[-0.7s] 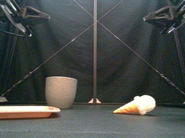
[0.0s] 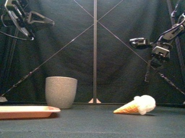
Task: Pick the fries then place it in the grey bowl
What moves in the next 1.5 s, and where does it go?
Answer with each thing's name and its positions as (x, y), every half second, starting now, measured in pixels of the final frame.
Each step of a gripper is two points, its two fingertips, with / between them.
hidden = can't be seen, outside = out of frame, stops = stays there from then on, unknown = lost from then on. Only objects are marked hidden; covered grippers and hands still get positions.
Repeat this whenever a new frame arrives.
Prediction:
left gripper: (54, 23)/(53, 25) (57, 26)/(55, 28) (57, 31)/(55, 32) (56, 35)/(54, 36)
right gripper: (147, 82)/(145, 80) (159, 89)/(154, 89) (162, 95)/(153, 96) (148, 98)/(140, 98)

